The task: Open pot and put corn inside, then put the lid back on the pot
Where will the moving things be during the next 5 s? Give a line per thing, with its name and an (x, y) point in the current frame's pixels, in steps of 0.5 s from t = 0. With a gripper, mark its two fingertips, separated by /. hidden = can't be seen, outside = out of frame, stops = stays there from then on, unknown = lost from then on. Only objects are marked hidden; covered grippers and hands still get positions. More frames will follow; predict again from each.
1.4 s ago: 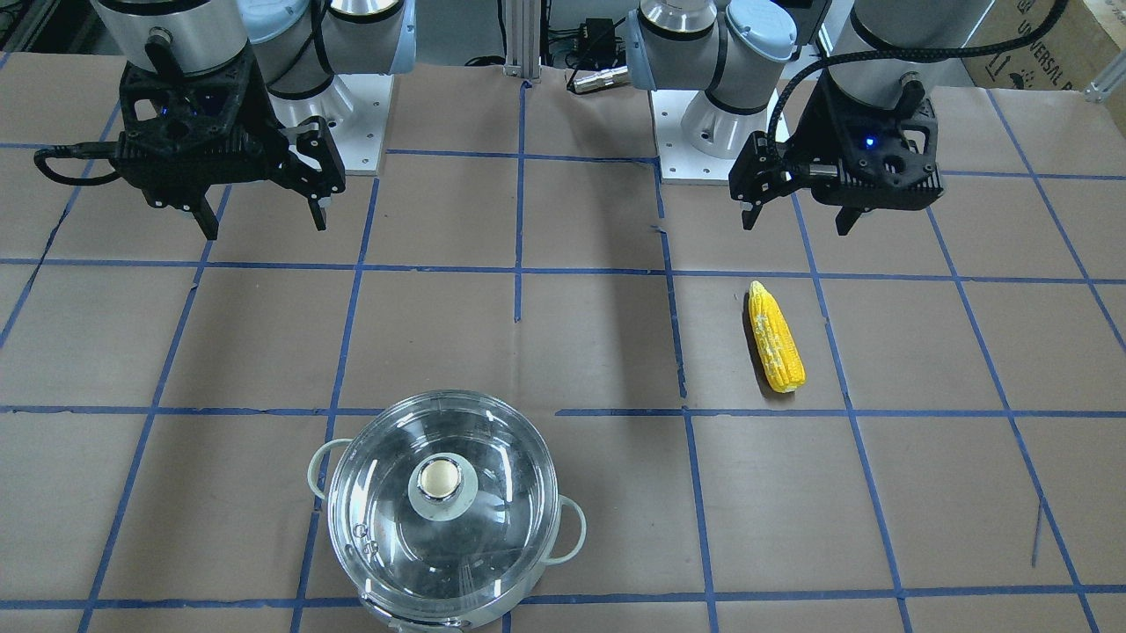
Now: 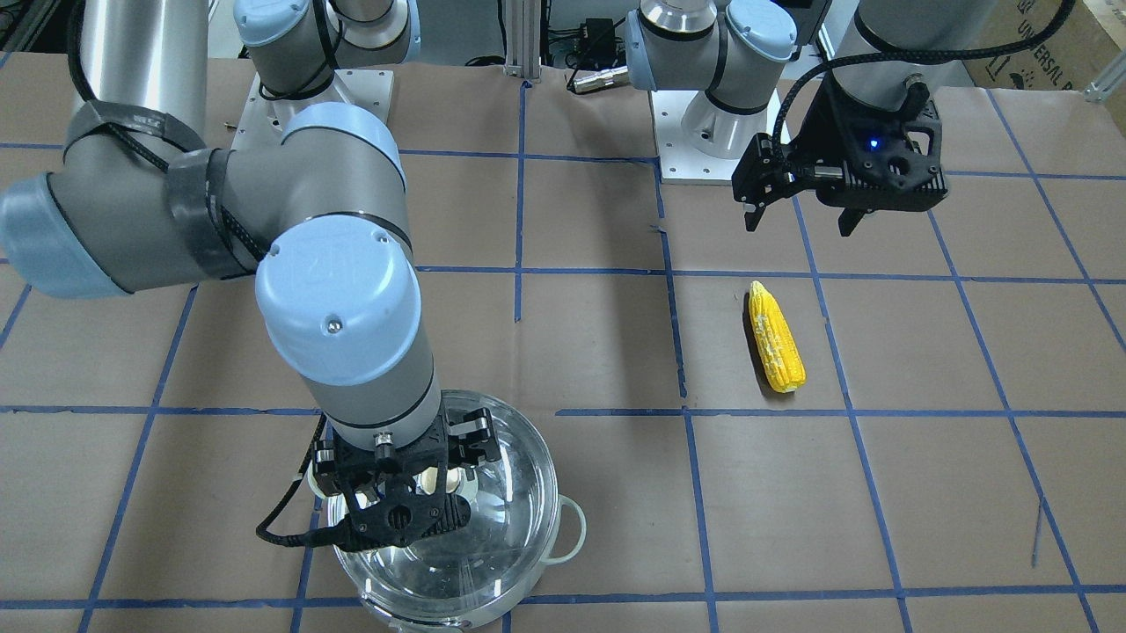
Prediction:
glass pot lid: (442, 503) (442, 503) (442, 503) (440, 503) (437, 505) (399, 451) (345, 367) (291, 283) (288, 233) (287, 224) (272, 235)
robot's left gripper: (837, 231)/(751, 227) (836, 231)/(751, 227) (837, 231)/(752, 227) (837, 231)/(752, 227) (837, 231)/(752, 227) (837, 231)/(752, 227) (837, 231)/(752, 226) (835, 235)/(751, 231) (788, 302)/(715, 297) (756, 314)/(690, 311) (791, 334)/(727, 332)
robot's right gripper: (468, 473)/(380, 491) (474, 485)/(392, 502) (474, 480)/(395, 497) (474, 480)/(398, 496) (458, 488)/(414, 497) (450, 490)/(403, 501) (329, 431)/(272, 444) (301, 260)/(245, 270) (314, 200)/(261, 208) (312, 199)/(261, 207) (300, 211)/(249, 217)

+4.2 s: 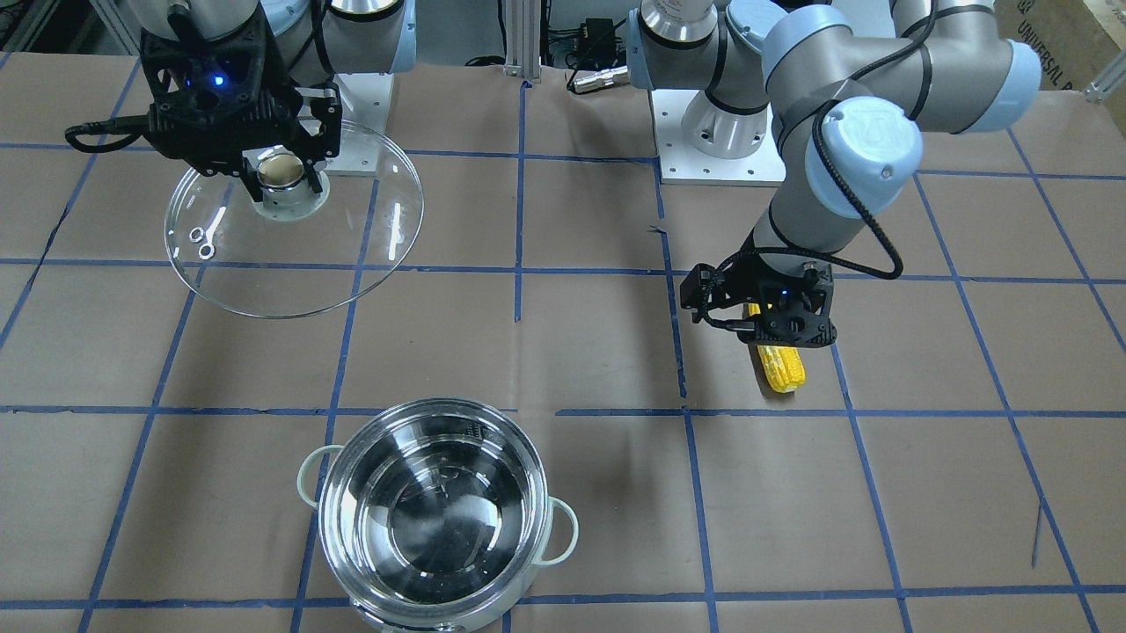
glass pot lid: (294, 218) (281, 228) (266, 239) (258, 246) (259, 246) (260, 247) stops
yellow corn cob: (774, 338) (774, 338) (774, 338) (774, 338) (775, 338) (750, 350) (710, 369) (668, 389) (574, 449) (482, 508) (454, 513)
robot's left gripper: (769, 317)/(699, 313) (765, 316)/(700, 313) (808, 349)/(747, 348) (821, 362)/(764, 363) (809, 359)/(758, 362) (793, 363)/(768, 364) (776, 382)/(756, 384) (684, 425)/(662, 426) (557, 477)/(534, 475) (499, 531)/(476, 528) (520, 542)/(452, 535)
robot's right gripper: (317, 194)/(266, 202) (307, 203)/(256, 210) (290, 221)/(239, 227) (281, 224)/(230, 229) (282, 222)/(231, 228) (282, 224)/(230, 230) (282, 223)/(231, 229) (285, 225)/(234, 230) stops

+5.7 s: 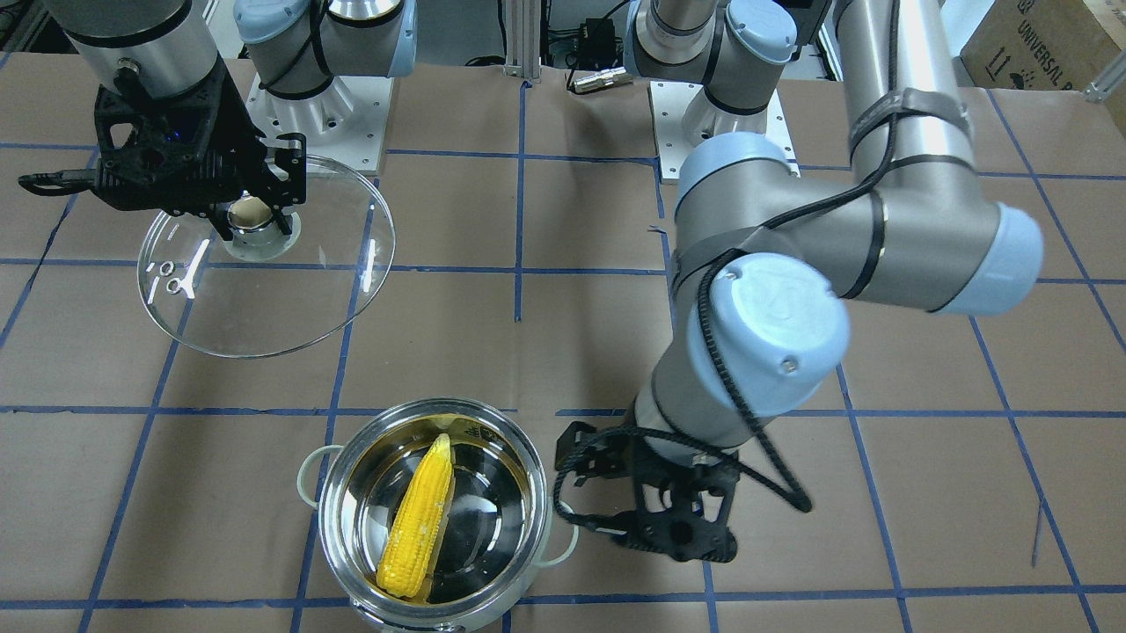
glass pot lid: (267, 255) (324, 322) (381, 388) (422, 447) (441, 494) (446, 510) stops
robot's left gripper: (666, 491)/(580, 477) (802, 359)/(718, 350) (828, 287)/(739, 278) (840, 271)/(749, 264) stops
robot's right gripper: (289, 233)/(238, 238) (294, 240)/(243, 246) (378, 321)/(329, 326) (461, 449)/(413, 456) (475, 491)/(428, 498) (472, 493)/(427, 500) (469, 493)/(424, 500) (469, 491)/(423, 497) (468, 487)/(423, 494) (466, 490)/(419, 497) (462, 488)/(370, 499)

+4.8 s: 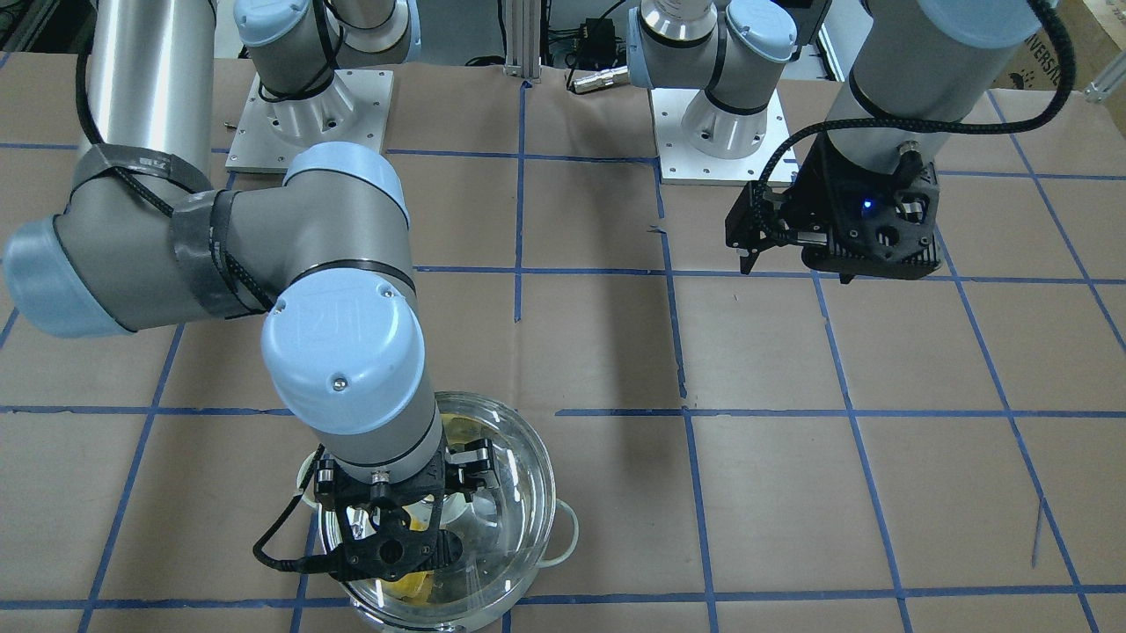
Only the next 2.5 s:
robot's right gripper: (465, 494)/(387, 504) (446, 461)/(347, 474) (374, 367)/(268, 378) (307, 283)/(206, 284) (308, 259)/(211, 260) (322, 257)/(227, 260)

